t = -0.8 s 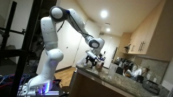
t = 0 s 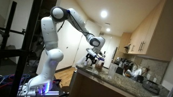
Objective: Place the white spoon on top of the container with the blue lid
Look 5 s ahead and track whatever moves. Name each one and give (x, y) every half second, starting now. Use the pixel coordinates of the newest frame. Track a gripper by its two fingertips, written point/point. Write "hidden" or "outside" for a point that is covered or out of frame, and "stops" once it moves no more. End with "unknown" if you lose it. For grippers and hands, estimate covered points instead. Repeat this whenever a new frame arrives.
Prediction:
gripper: (91, 66)/(87, 61) (94, 63)/(91, 60) (98, 64)/(95, 61) (101, 67)/(98, 64) (104, 70)/(101, 67) (103, 73)/(100, 70) (106, 74)/(103, 71) (106, 74)/(104, 71) (105, 73)/(104, 72) (104, 72)/(104, 72) (107, 72)/(106, 72)

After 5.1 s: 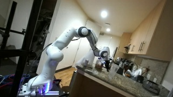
white spoon: (108, 71) (108, 63) (105, 56) (104, 55) (103, 50) (102, 52) (102, 55) (103, 56) (103, 56) (103, 57) (102, 58)
gripper: (108, 71)/(108, 71) (108, 64)/(108, 63) (106, 56)/(106, 56) (105, 55)/(105, 55) (103, 48)/(103, 48) (102, 51)/(102, 51) (103, 55)/(103, 55) (103, 56)/(103, 56) (104, 57)/(104, 56) (104, 58)/(104, 58) (103, 59)/(103, 59)

